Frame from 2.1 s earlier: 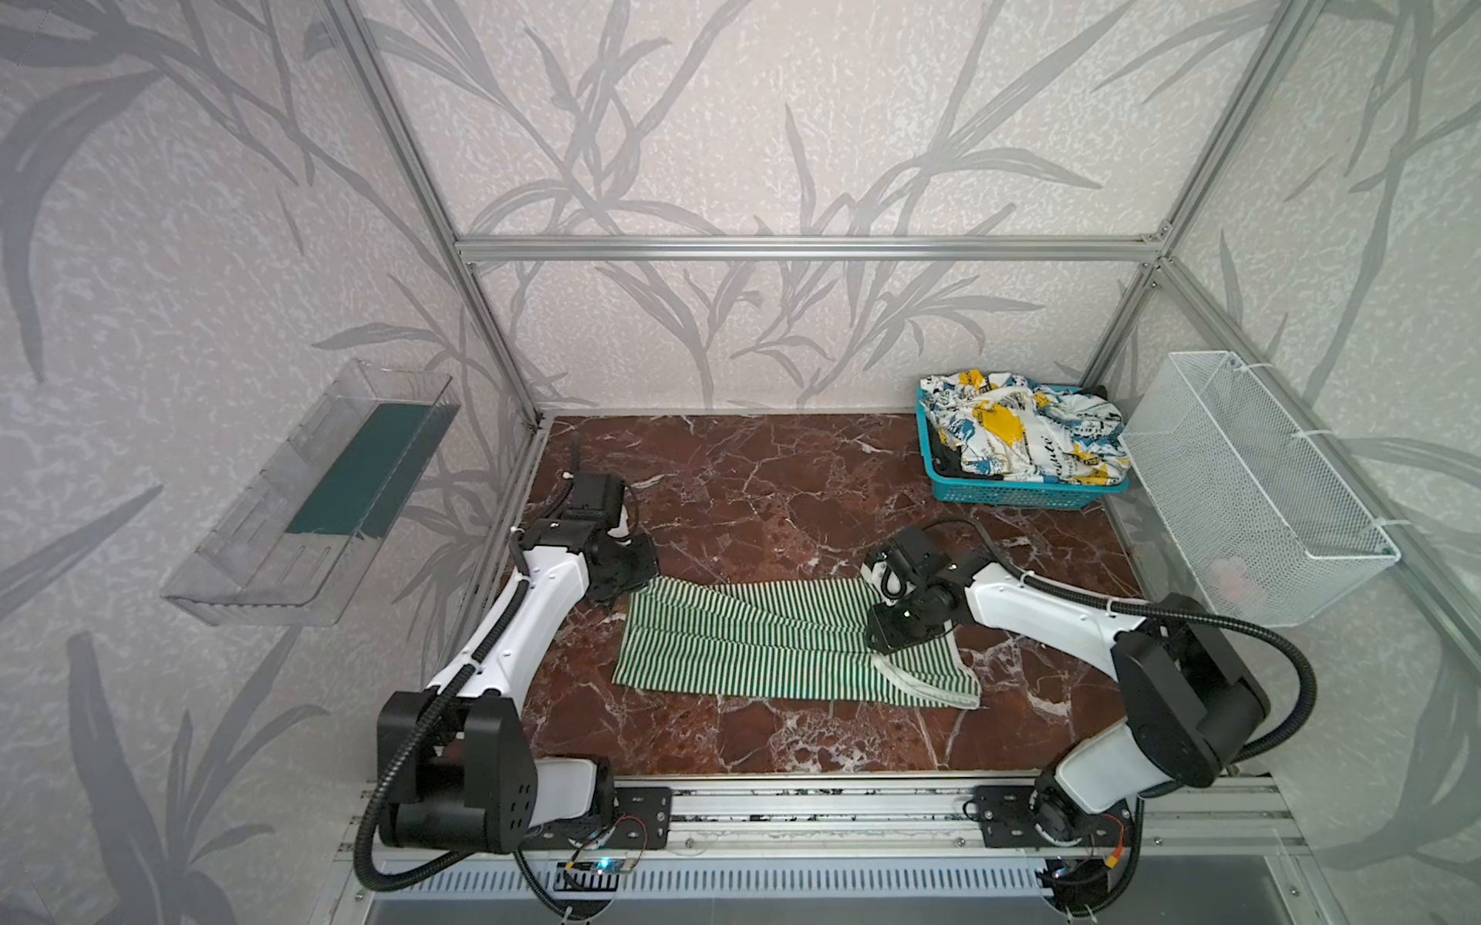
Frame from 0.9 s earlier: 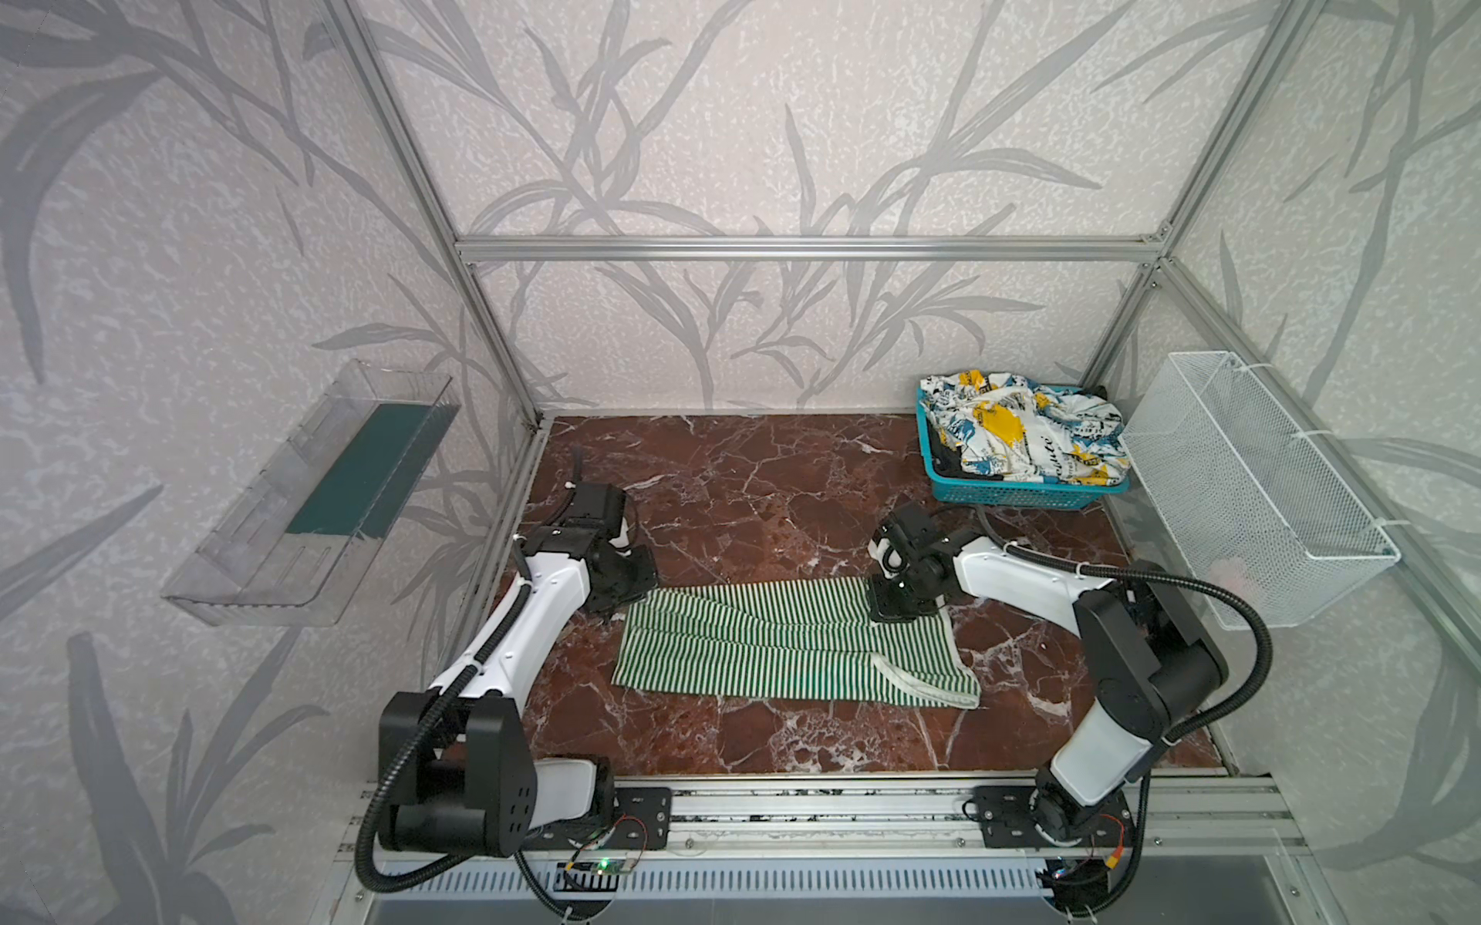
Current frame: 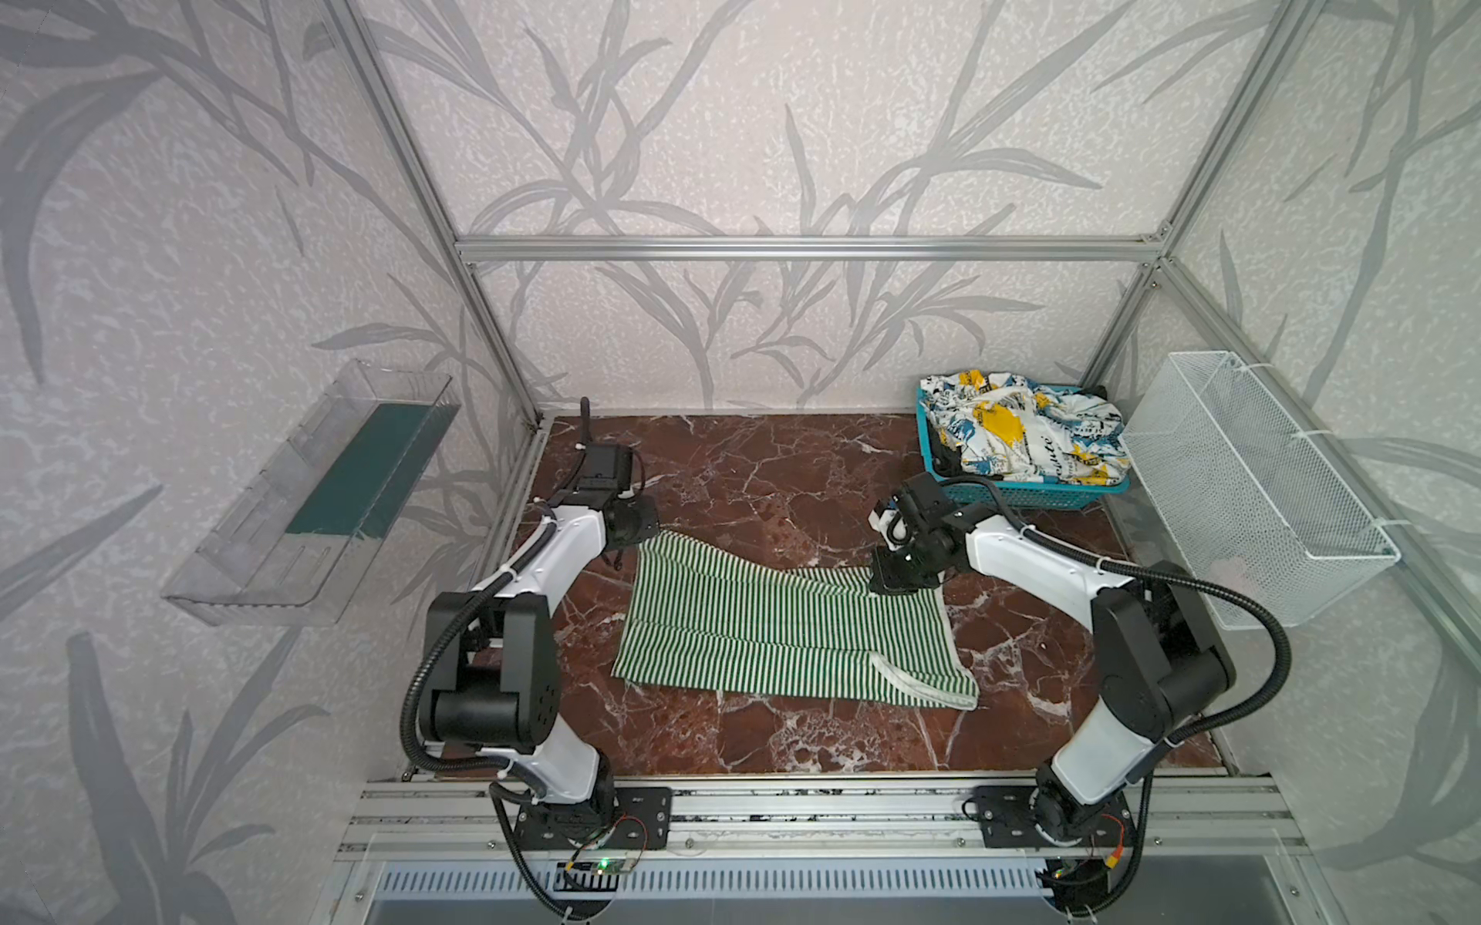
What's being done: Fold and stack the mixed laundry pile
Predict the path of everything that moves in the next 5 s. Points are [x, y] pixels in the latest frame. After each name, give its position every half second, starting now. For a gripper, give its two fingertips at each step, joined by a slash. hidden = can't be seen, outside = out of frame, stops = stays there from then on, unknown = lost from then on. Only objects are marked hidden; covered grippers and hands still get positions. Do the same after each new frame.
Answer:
robot's left gripper: [637, 527]/[637, 527] [631, 563]/[631, 563] [660, 579]/[681, 567] [670, 581]/[691, 568] [672, 560]/[690, 547] [674, 563]/[688, 554] [675, 562]/[679, 559] [676, 556]/[679, 555] [678, 559]/[678, 559] [674, 561]/[674, 561] [646, 620]/[646, 620]
robot's right gripper: [871, 587]/[872, 587] [870, 627]/[871, 627] [865, 641]/[866, 641] stops

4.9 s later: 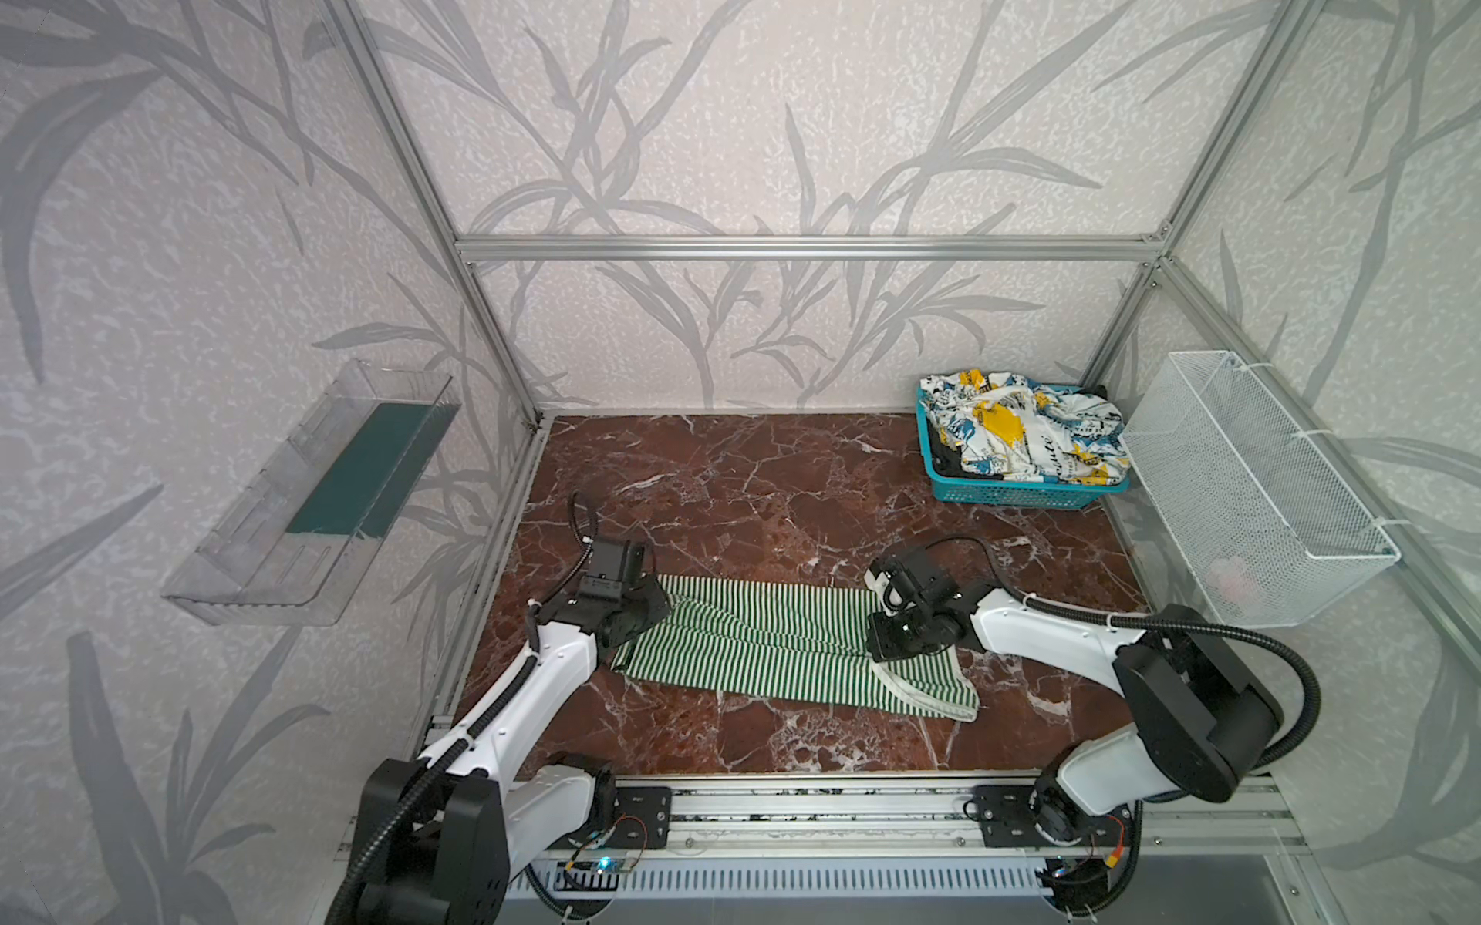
robot's left gripper: [650, 607]/[650, 607] [622, 648]/[638, 637] [620, 611]/[640, 599] [641, 618]/[642, 617] [642, 607]/[642, 607] [623, 615]/[643, 604] [633, 628]/[636, 626] [636, 595]/[636, 595] [639, 582]/[639, 582] [635, 613]/[637, 612] [617, 592]/[642, 581]
robot's right gripper: [867, 648]/[868, 648] [869, 651]/[870, 651] [869, 652]/[870, 652] [869, 652]/[870, 652] [869, 652]/[870, 652] [869, 652]/[870, 652] [869, 652]/[870, 652] [869, 652]/[870, 652] [867, 651]/[869, 650] [868, 650]/[871, 650] [881, 632]/[903, 628]

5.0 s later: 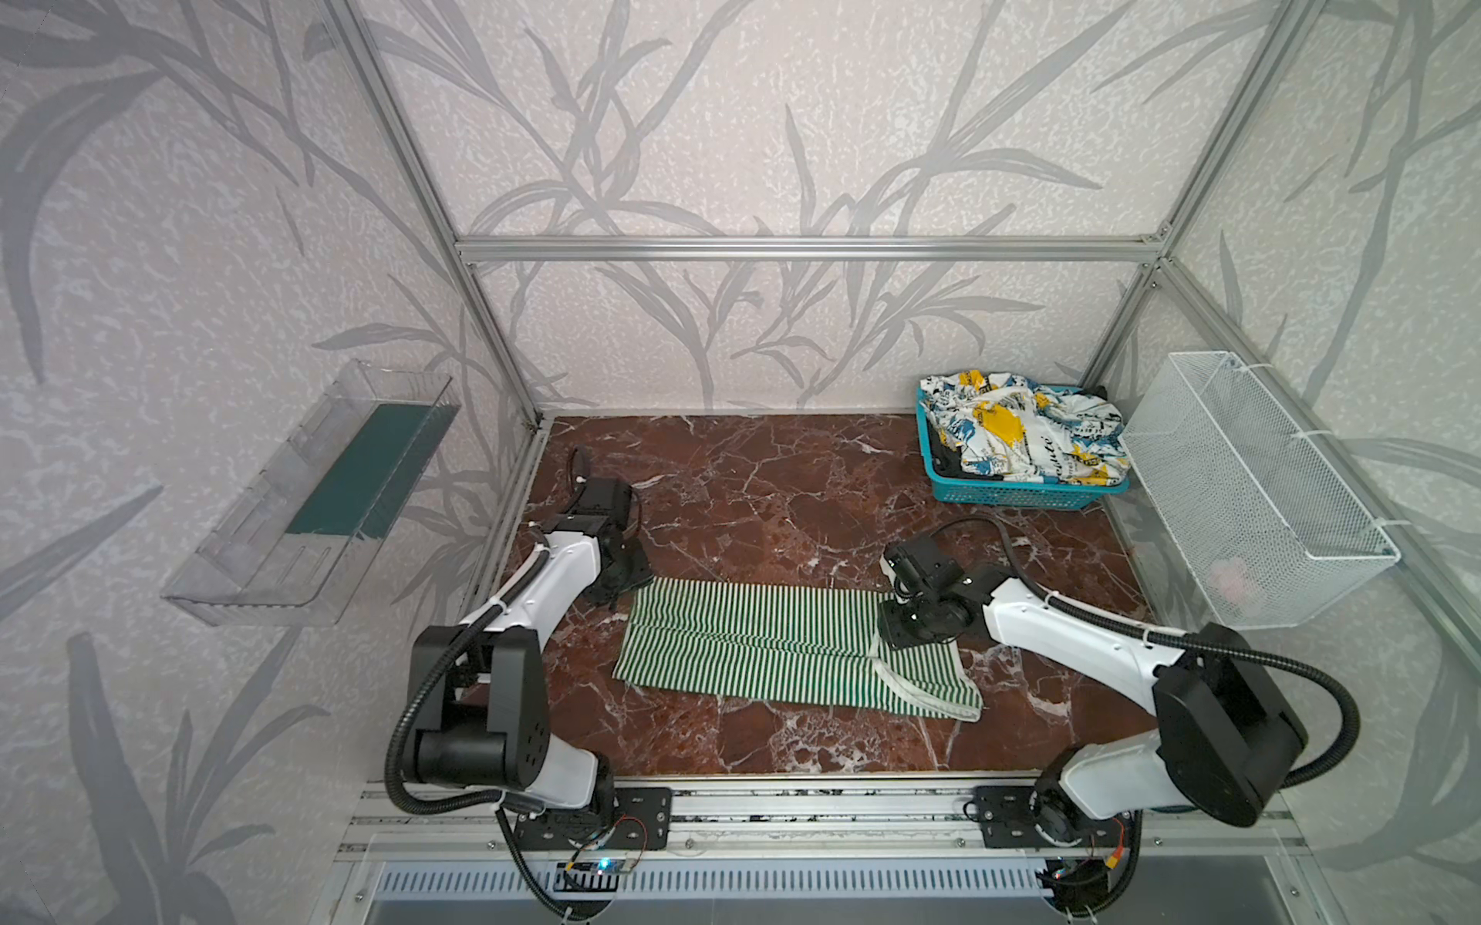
green and white striped tank top: [791, 645] [789, 641] [720, 608] [698, 606] [695, 604] [703, 593] [735, 564] stops
robot's left gripper: [617, 592]/[642, 581] [637, 625]/[667, 613] [625, 614]/[664, 597] [611, 588]/[650, 569] [607, 592]/[648, 574] [606, 598]/[647, 580] [619, 602]/[657, 583] [621, 600]/[656, 581] [613, 589]/[648, 569] [615, 589]/[650, 569] [644, 615]/[677, 599]
robot's right gripper: [881, 632]/[903, 628] [880, 627]/[896, 625] [791, 521]/[808, 515] [812, 587]/[841, 581] [800, 596]/[827, 598] [796, 549]/[801, 549] [820, 531]/[847, 526] [763, 678]/[794, 671] [710, 682]/[742, 678] [729, 682]/[736, 681] [809, 679]/[826, 676]

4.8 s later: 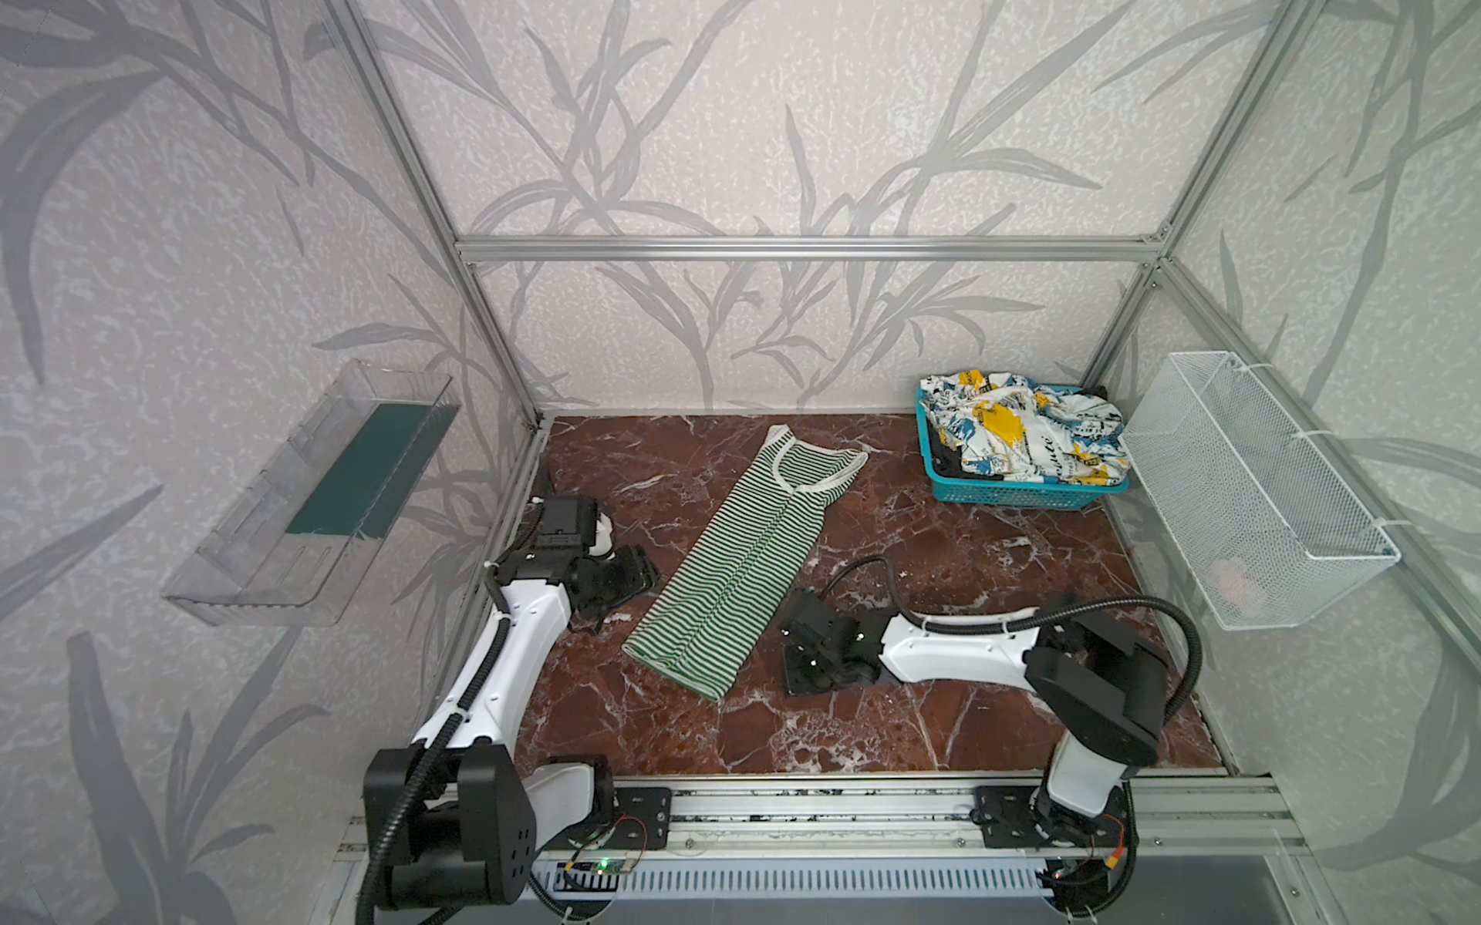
green and white striped tank top: [740, 560] [740, 560] [740, 560] [766, 564] [804, 567] [808, 569] [808, 569] [808, 569] [811, 572] [832, 591] [839, 594]
robot's left gripper: [629, 594]/[661, 576] [629, 598]/[663, 581] [609, 591]/[643, 572] [620, 594]/[655, 577] [709, 658]/[742, 652] [763, 683]/[792, 678] [787, 697]/[805, 694] [786, 703]/[807, 699] [802, 705]/[802, 705] [785, 730]/[785, 730] [791, 709]/[791, 709]
robot's right gripper: [789, 680]/[790, 679] [747, 699]/[765, 686] [693, 678]/[699, 672] [775, 685]/[781, 681] [862, 675]/[875, 671] [882, 667]/[911, 663] [878, 677]/[905, 676] [873, 669]/[894, 669] [879, 673]/[890, 673] [904, 708]/[906, 708] [918, 691]/[920, 691]

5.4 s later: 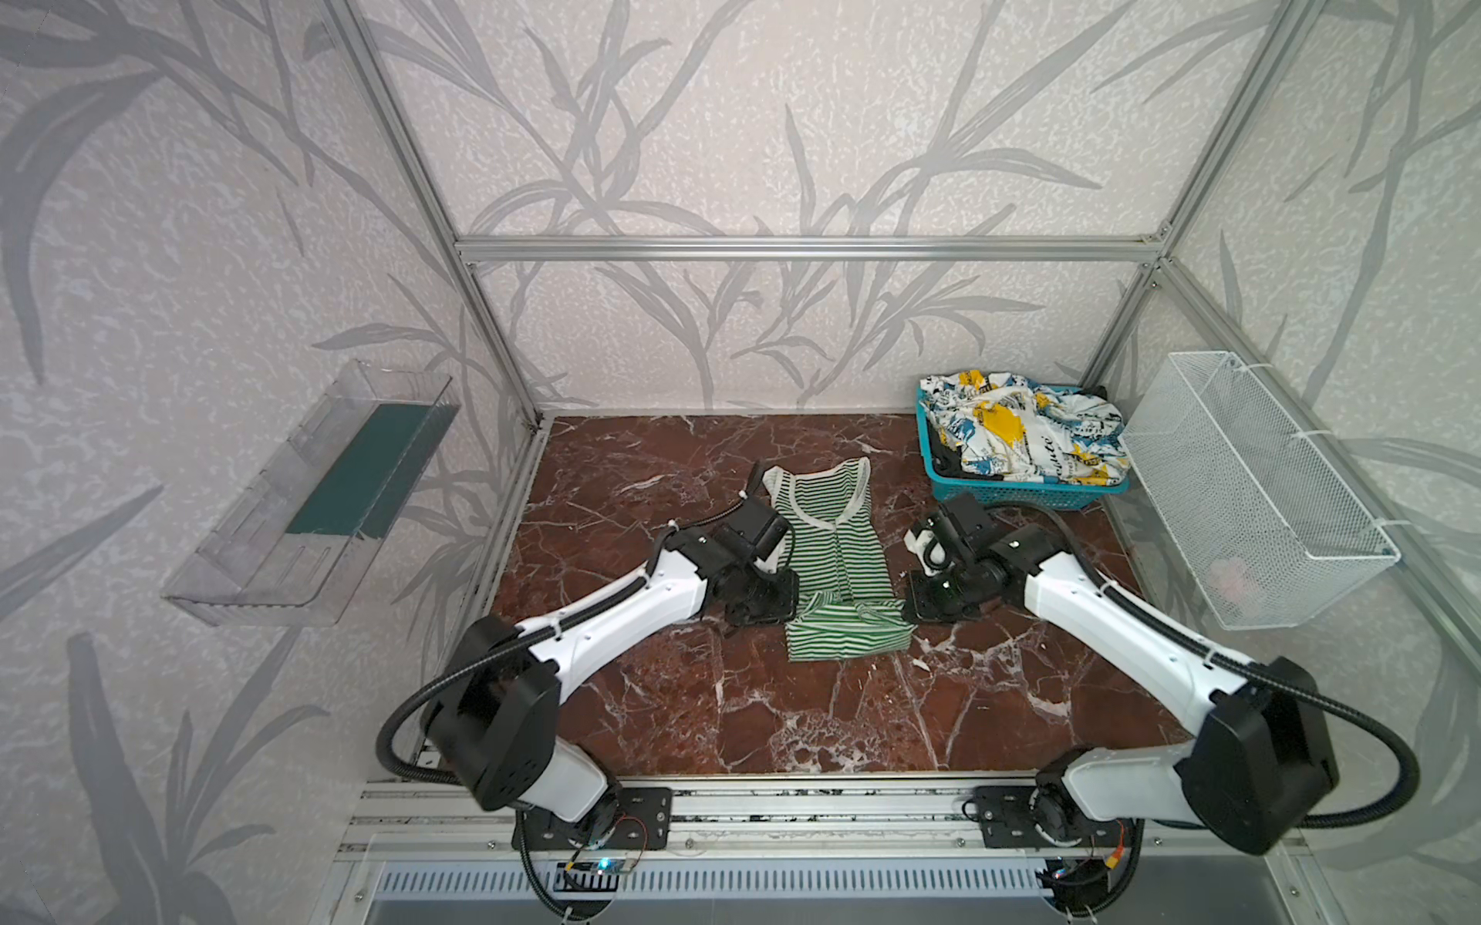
green and white striped tank top: [835, 562] [833, 553] [831, 552] [828, 550] [828, 550] [811, 587] [798, 610] [798, 610] [799, 609] [803, 597] [803, 597]
robot's left gripper: [791, 617]/[791, 617] [786, 576]/[786, 576] [767, 554]/[788, 550] [752, 611]/[777, 609] [787, 637]/[793, 636] [770, 678]/[770, 678] [730, 702]/[742, 699] [684, 697]/[698, 690] [685, 692]/[699, 686] [687, 689]/[706, 681] [698, 685]/[719, 679]
robot's right gripper: [904, 615]/[905, 615] [881, 573]/[884, 573] [871, 538]/[892, 539] [893, 599]/[920, 599] [883, 621]/[899, 622] [884, 671]/[904, 666] [805, 599]/[827, 584] [747, 633]/[761, 609] [766, 604]/[767, 603] [780, 585]/[782, 582] [812, 590]/[835, 572]

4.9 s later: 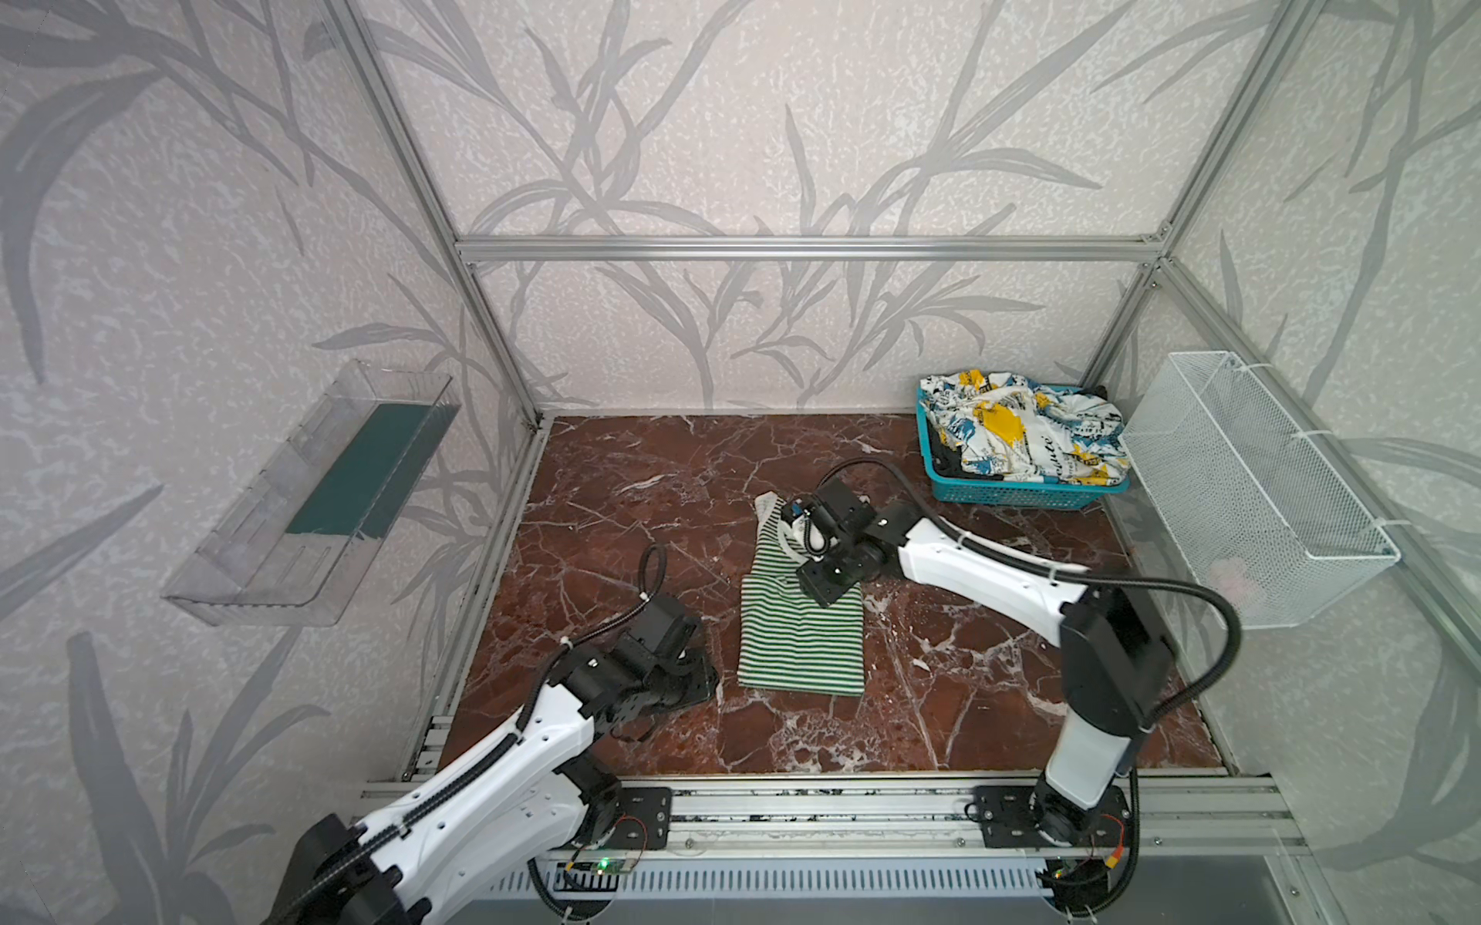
green and white striped tank top: [803, 597] [803, 597] [803, 597] [803, 598] [803, 601] [806, 606] [820, 628] [835, 622] [834, 610] [815, 592] [810, 592]
robot's left gripper: [696, 685]/[717, 679] [725, 681]/[743, 678] [736, 692]/[745, 690] [733, 690]/[746, 688] [743, 683]/[747, 683] [743, 686]/[743, 686] [759, 706]/[759, 706] [788, 632]/[788, 632] [791, 569]/[791, 569] [766, 550]/[766, 550] [743, 536]/[753, 531]
robot's right gripper: [803, 590]/[825, 572] [868, 693]/[895, 684] [846, 689]/[870, 684] [843, 693]/[860, 689] [854, 693]/[862, 691] [864, 703]/[865, 703] [889, 709]/[890, 709] [912, 659]/[913, 659] [890, 578]/[891, 578] [855, 553]/[862, 553] [835, 527]/[853, 524]

